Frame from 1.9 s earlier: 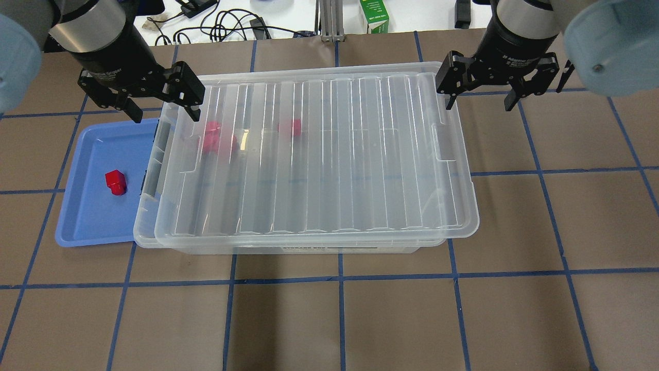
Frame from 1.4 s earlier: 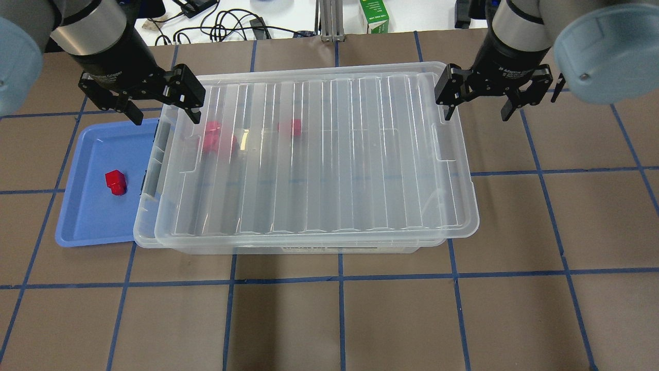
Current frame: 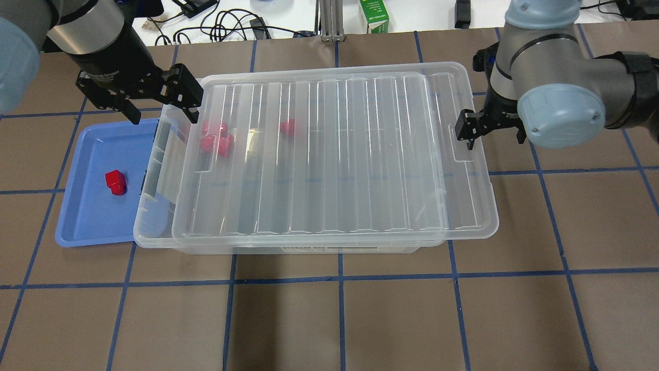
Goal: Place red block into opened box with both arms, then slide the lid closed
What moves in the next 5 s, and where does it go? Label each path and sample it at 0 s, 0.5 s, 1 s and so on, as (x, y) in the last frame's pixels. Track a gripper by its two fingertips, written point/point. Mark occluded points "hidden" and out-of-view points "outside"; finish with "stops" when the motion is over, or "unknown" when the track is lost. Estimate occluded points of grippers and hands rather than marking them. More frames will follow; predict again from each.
red block: (116, 182) (116, 182) (116, 182) (116, 182) (116, 182) (116, 182) (116, 182) (115, 173) (110, 124) (135, 110) (184, 136)
clear plastic lid: (334, 155) (377, 154) (395, 152) (407, 151) stops
robot's left gripper: (142, 119)/(193, 116) (138, 117)/(189, 115) (81, 130)/(124, 130) (77, 157)/(110, 154) (89, 177)/(119, 173) (95, 182)/(125, 174) (104, 183)/(130, 173) (112, 178)/(124, 173) (92, 128)/(106, 124) (137, 104)/(153, 100) (184, 136)/(199, 133)
robot's right gripper: (458, 137)/(501, 131) (495, 136)/(540, 130) (515, 135)/(560, 130) (524, 134)/(570, 130) (520, 118)/(566, 115) (477, 100)/(528, 105) (448, 104)/(502, 110) (449, 95)/(504, 101) stops

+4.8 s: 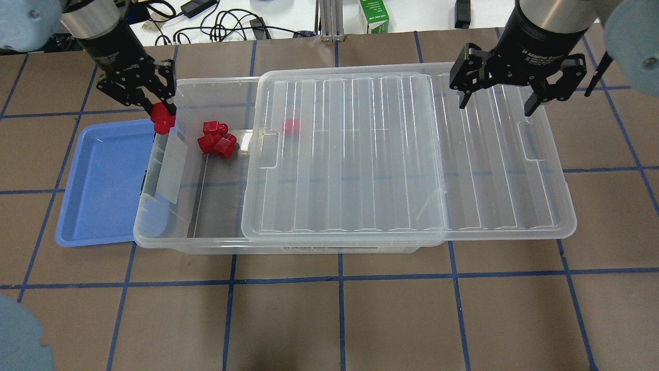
red block: (162, 117) (203, 154) (210, 167) (217, 184) (225, 199) (231, 200) stops
clear plastic lid: (408, 151) (408, 151) (408, 151) (408, 151) (408, 151) (408, 151) (408, 151) (408, 151) (408, 151) (395, 152) (367, 153)
robot's left gripper: (169, 125)/(184, 121) (198, 148)/(212, 145) (207, 167)/(221, 165) (214, 184)/(228, 182) (210, 184)/(231, 181) (172, 128)/(214, 121) (156, 109)/(206, 103) (151, 112)/(203, 108) (145, 112)/(199, 108) stops
robot's right gripper: (450, 99)/(505, 103) (450, 99)/(505, 104) (452, 99)/(507, 104) (455, 98)/(510, 103) (455, 99)/(511, 103) (488, 95)/(543, 94) (558, 110)/(607, 108) (566, 132)/(613, 126) (553, 148)/(597, 143) (535, 150)/(577, 147) (503, 148)/(545, 145)

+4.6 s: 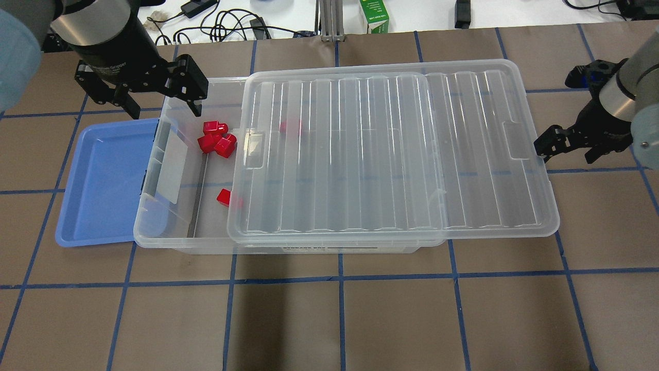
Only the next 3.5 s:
clear plastic lid: (391, 153) (357, 154) (323, 156) (313, 156) (303, 156) stops
robot's right gripper: (527, 150)/(569, 147) (496, 147)/(538, 145) (462, 144)/(505, 143) (445, 137)/(487, 137) (449, 98)/(500, 100) (428, 97)/(484, 98) (427, 94)/(483, 94) (427, 90)/(482, 90)

